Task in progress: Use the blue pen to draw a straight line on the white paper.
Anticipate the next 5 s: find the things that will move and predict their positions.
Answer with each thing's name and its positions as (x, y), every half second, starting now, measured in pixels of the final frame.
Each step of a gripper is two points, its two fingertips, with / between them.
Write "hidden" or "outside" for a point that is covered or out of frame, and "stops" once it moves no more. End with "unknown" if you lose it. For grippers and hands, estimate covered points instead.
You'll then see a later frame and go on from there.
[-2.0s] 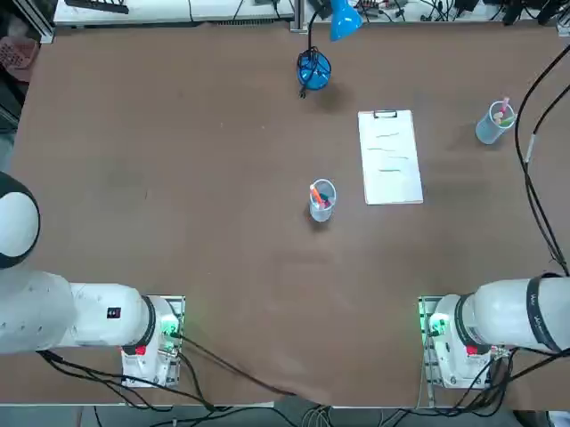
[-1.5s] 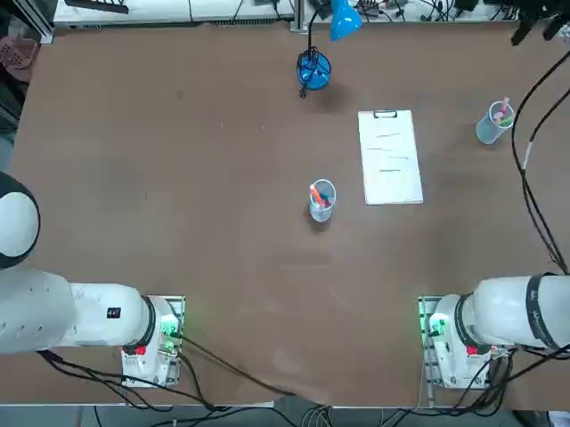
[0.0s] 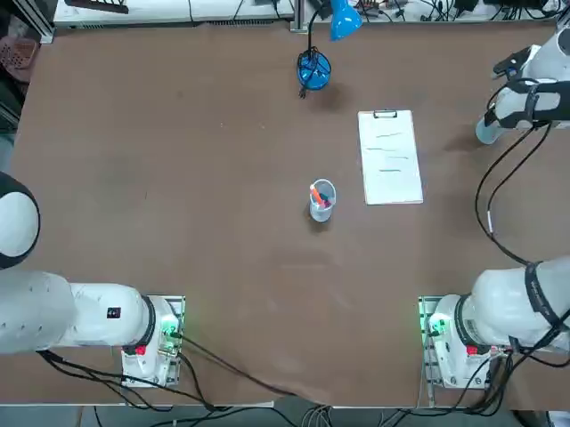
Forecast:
blue pen: hidden hidden hidden hidden hidden hidden hidden hidden hidden (499, 68) (478, 90)
right gripper: (489, 114)/(510, 115) (490, 115)/(510, 116) (491, 115)/(509, 116) (493, 115)/(507, 116) (495, 114)/(505, 115) (497, 113)/(503, 115) (497, 111)/(503, 113) (499, 103)/(505, 105) (501, 83)/(507, 85) (503, 63)/(510, 65) (482, 80)/(489, 82)

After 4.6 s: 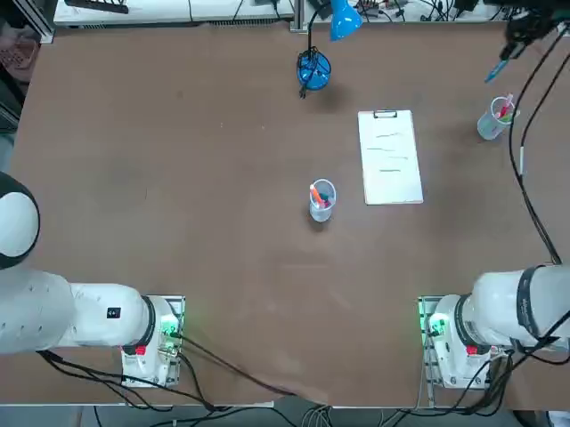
blue pen: (499, 68) (471, 97) (444, 125) (416, 154) (415, 161) (414, 168) (411, 170) (407, 170) (403, 171) (399, 170) (394, 170)
right gripper: (503, 58)/(510, 60) (474, 88)/(482, 89) (446, 118)/(453, 119) (417, 148)/(424, 149) (415, 156)/(422, 156) (413, 163)/(420, 164) (409, 166)/(416, 166) (405, 167)/(412, 167) (400, 167)/(408, 167) (395, 167)/(403, 167) (390, 168)/(398, 168)

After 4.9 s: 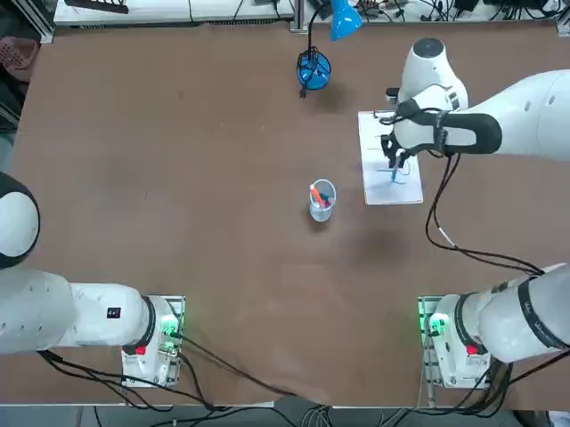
blue pen: (395, 170) (388, 171) (383, 171) (377, 169) (377, 162) (396, 141) (426, 121) (465, 105) (498, 91) (519, 87) (515, 90)
right gripper: (392, 167)/(400, 167) (385, 169)/(393, 169) (380, 169)/(388, 169) (373, 167)/(381, 167) (374, 159)/(382, 159) (393, 135)/(402, 135) (423, 115)/(433, 115) (464, 98)/(474, 98) (501, 82)/(511, 83) (523, 79)/(532, 80) (519, 82)/(528, 84)

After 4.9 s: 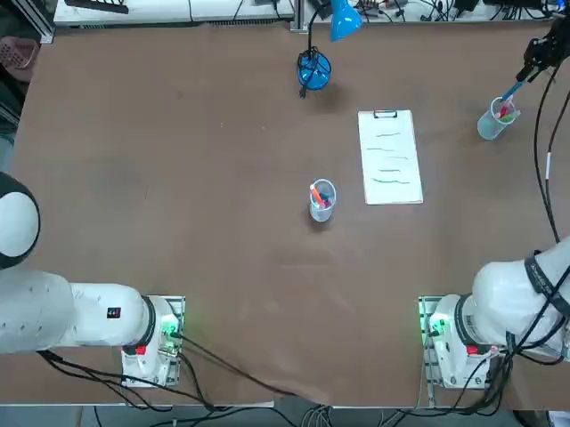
blue pen: (516, 88) (513, 96) (511, 100) (510, 102) (509, 103) (503, 111) (498, 118) (494, 124) stops
right gripper: (519, 80)/(528, 82) (518, 88)/(526, 90) (517, 92)/(525, 94) (515, 93)/(523, 95) (514, 94)/(522, 96) (511, 94)/(523, 95) (508, 94)/(525, 94) (511, 87)/(533, 85) (524, 63)/(547, 61) (538, 28)/(563, 28) outside

